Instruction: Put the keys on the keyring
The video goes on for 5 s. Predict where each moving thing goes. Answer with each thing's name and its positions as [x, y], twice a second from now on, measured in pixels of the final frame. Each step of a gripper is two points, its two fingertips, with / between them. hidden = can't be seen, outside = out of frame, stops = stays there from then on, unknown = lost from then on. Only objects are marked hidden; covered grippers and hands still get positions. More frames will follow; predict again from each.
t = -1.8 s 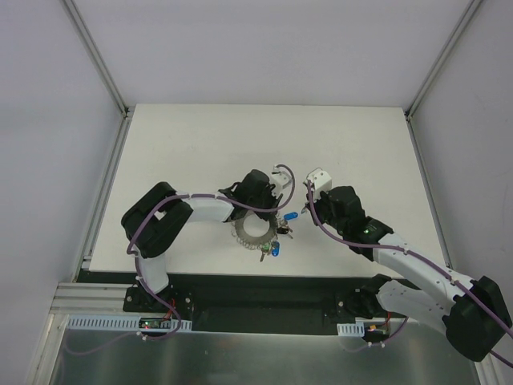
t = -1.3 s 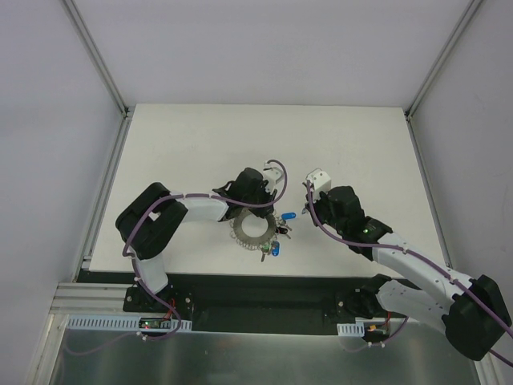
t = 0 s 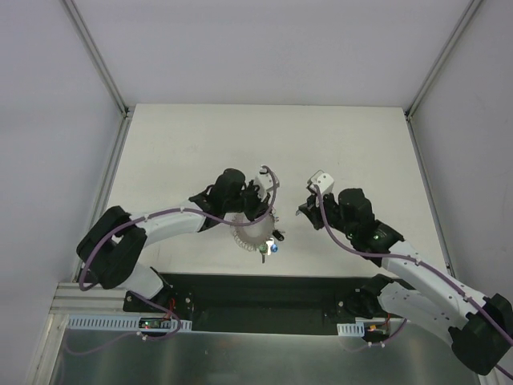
metal keyring disc: [254, 228] [282, 230] [278, 235] [268, 233] [258, 229] stops
key with green tag: [263, 252] [276, 257] [273, 263] [272, 262] [271, 259] [270, 257] stops
key with blue tag: [273, 217] [281, 248] [279, 255] [282, 243] [285, 230] [287, 229] [287, 228] stops
key with blue tag: [273, 248] [279, 258] [275, 262] [275, 255] [276, 248] stops
key with black head: [278, 235] [278, 252] [279, 255] [281, 248] [284, 240] stops
small key with blue tag: [298, 212] [292, 225] [285, 234] [295, 223] [307, 210] stops
robot's left gripper: [273, 209]/[273, 209] [278, 222]/[278, 223] [277, 227]/[277, 227] [277, 218]/[277, 218] [279, 210]/[279, 211] [272, 202]/[277, 207] [270, 207]/[274, 210] stops
robot's right gripper: [300, 207]/[300, 207] [294, 218]/[294, 218] [287, 229]/[287, 229] [294, 214]/[294, 214] [311, 204]/[311, 204] stops

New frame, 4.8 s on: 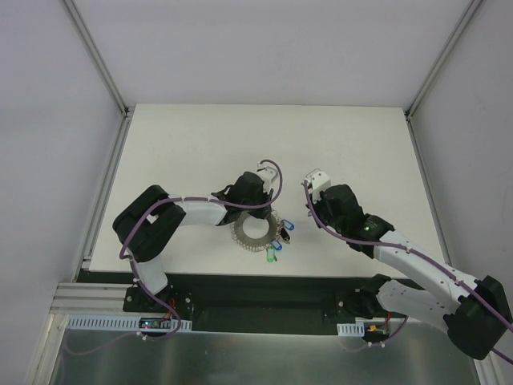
metal keyring disc: [256, 227] [258, 227] [261, 226] [265, 228] [269, 234] [256, 231] [221, 234] [226, 235] stops
key with green tag: [271, 255] [271, 254] [270, 253] [267, 254] [254, 263] [246, 259] [221, 263] [224, 267] [228, 264] stops
key with blue tag: [288, 225] [286, 224] [284, 224] [281, 231] [265, 250] [257, 247] [237, 238] [254, 232] stops
key with blue tag: [277, 245] [277, 246] [278, 246] [274, 250] [257, 262] [251, 260] [226, 255] [233, 259] stops
key with black head: [285, 236] [283, 236] [281, 237] [276, 242] [261, 257] [255, 256] [234, 252] [245, 254] stops
small key with blue tag: [309, 213] [306, 214] [302, 214] [296, 219] [286, 233] [291, 226] [295, 221] stops
robot's left gripper: [270, 208]/[272, 209] [271, 209]/[273, 210] [270, 209]/[271, 209] [271, 216]/[272, 217] [270, 227]/[270, 228] [256, 220]/[256, 221] [232, 225]/[233, 226] [253, 223]/[253, 224] [258, 212]/[261, 218] [245, 209]/[251, 212] [248, 214]/[254, 216]
robot's right gripper: [312, 207]/[312, 207] [311, 207]/[311, 207] [309, 208]/[309, 208] [298, 214]/[298, 214] [286, 230]/[286, 230] [293, 218]/[293, 218] [296, 215]/[296, 215] stops

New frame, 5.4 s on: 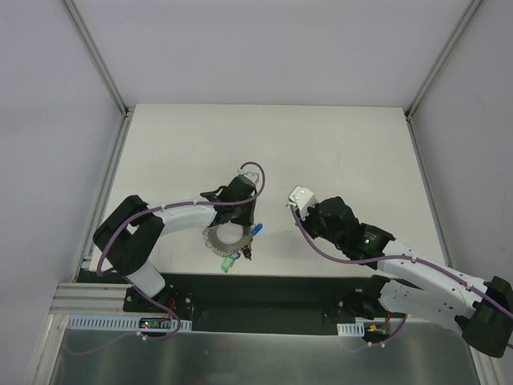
metal keyring disc: [228, 233] [229, 233] [231, 234] [234, 236] [237, 235] [240, 233] [249, 235] stops
key with blue tag: [256, 229] [258, 230] [260, 232] [262, 235] [260, 239] [257, 245] [257, 251] [256, 253] stops
small key with blue tag: [297, 223] [297, 223] [297, 223] [297, 223] [294, 225] [289, 227] [280, 235] [268, 235] [260, 238] stops
robot's left gripper: [250, 219]/[254, 220] [251, 219]/[254, 220] [254, 221]/[255, 221] [257, 224]/[257, 224] [257, 219]/[257, 219] [257, 225]/[258, 225] [260, 228]/[260, 229] [259, 233]/[259, 234] stops
robot's right gripper: [298, 216]/[298, 216] [298, 216]/[298, 216] [298, 216]/[298, 216] [298, 216]/[298, 216] [298, 216]/[298, 216] [291, 219]/[291, 219] [280, 229]/[280, 229] [268, 229]/[268, 229] [264, 234]/[264, 234] stops

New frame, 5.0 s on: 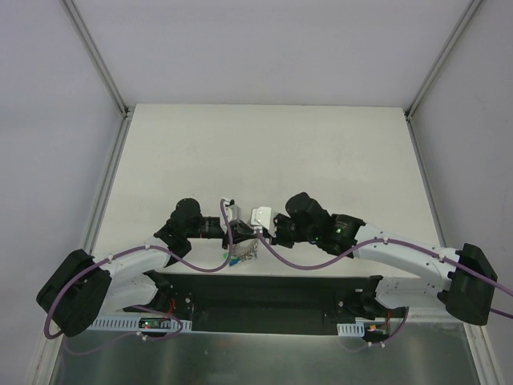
metal keyring disc: [248, 237] [248, 237] [247, 237] [247, 237] [242, 234] [241, 233] stops
key with blue tag: [255, 254] [255, 254] [254, 254] [254, 254] [255, 254] [262, 252] [267, 247] stops
key with black head: [248, 257] [247, 257] [247, 257] [247, 257] [246, 255] [251, 253] [255, 249] stops
small key with blue tag: [259, 238] [259, 238] [258, 238] [258, 238] [263, 238] [278, 232] [283, 231] stops
robot's left gripper: [259, 234]/[259, 235] [259, 234]/[259, 235] [259, 234]/[259, 235] [260, 234]/[260, 234] [257, 232]/[257, 232] [262, 231]/[263, 231] [265, 227]/[265, 227] [262, 228]/[264, 231] [264, 227]/[266, 231] [265, 227]/[265, 227] [260, 221]/[261, 221]
robot's right gripper: [264, 235]/[264, 235] [263, 235]/[263, 235] [263, 235]/[263, 235] [261, 236]/[261, 236] [263, 236]/[263, 236] [282, 226]/[282, 226] [286, 224]/[286, 224] stops

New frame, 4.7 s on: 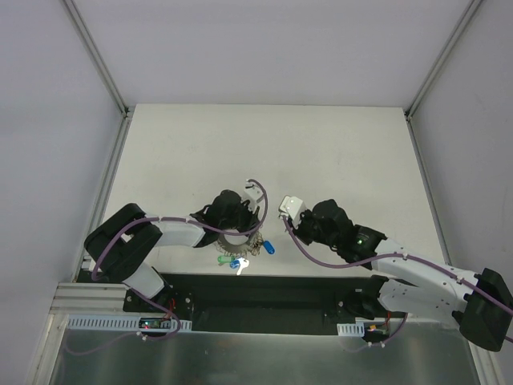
metal keyring disc: [238, 234] [236, 233] [236, 234] [240, 235] [243, 236] [246, 239] stops
key with blue tag: [269, 247] [269, 245] [269, 245] [265, 247] [262, 249] [261, 256] [261, 259] stops
key with black head: [256, 249] [256, 248] [256, 248] [255, 250] [255, 253] [253, 257] stops
small key with blue tag: [285, 231] [285, 231] [285, 231] [280, 234] [275, 236] [270, 240] [265, 243] stops
robot's left gripper: [261, 222]/[261, 222] [259, 224]/[260, 225] [260, 229]/[261, 229] [259, 229]/[259, 230] [260, 232]/[260, 233] [262, 238]/[262, 239] [262, 242]/[262, 243] stops
robot's right gripper: [287, 225]/[287, 225] [288, 224]/[288, 224] [288, 224]/[288, 224] [287, 225]/[287, 225] [278, 230]/[278, 230] [271, 236]/[271, 236] [268, 238]/[268, 238] [266, 241]/[266, 241] stops

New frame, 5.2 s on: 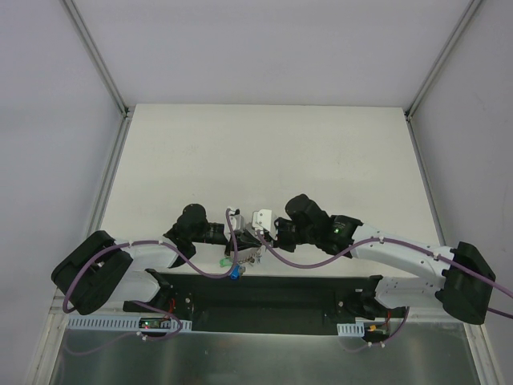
metal keyring disc: [246, 241] [246, 241] [247, 241] [248, 241] [249, 241] [250, 241] [251, 241] [253, 241] [260, 239] [263, 239] [264, 238]
key with green tag: [226, 261] [226, 262] [226, 262] [226, 262] [227, 263] [229, 264] [231, 264] [236, 264] [248, 265] [260, 265] [261, 265]
key with blue tag: [259, 260] [260, 261] [260, 260] [260, 260] [261, 259] [261, 258] [261, 259] [263, 258] [267, 258] [273, 260] [273, 260]
key with blue tag: [236, 273] [236, 273] [236, 273] [236, 273] [238, 273] [241, 273] [242, 273] [245, 273] [258, 271] [269, 269] [271, 267]
key with black head: [252, 260] [252, 261] [252, 261] [254, 261] [255, 261] [256, 261] [256, 261] [258, 260] [269, 256] [275, 257] [276, 256]
robot's left gripper: [262, 243]/[262, 244] [263, 243]/[263, 244] [263, 244]/[263, 244] [263, 242]/[263, 242] [263, 240]/[263, 240] [264, 238]/[264, 239] [263, 238]/[263, 238] [263, 237]/[263, 238] [264, 233]/[264, 234] stops
robot's right gripper: [266, 242]/[266, 242] [264, 244]/[264, 244] [264, 244]/[264, 244] [264, 244]/[264, 238] [272, 242]/[274, 236] [268, 239]/[270, 231] [267, 243]/[268, 237] [267, 241]/[268, 236] [268, 234]/[268, 230] stops

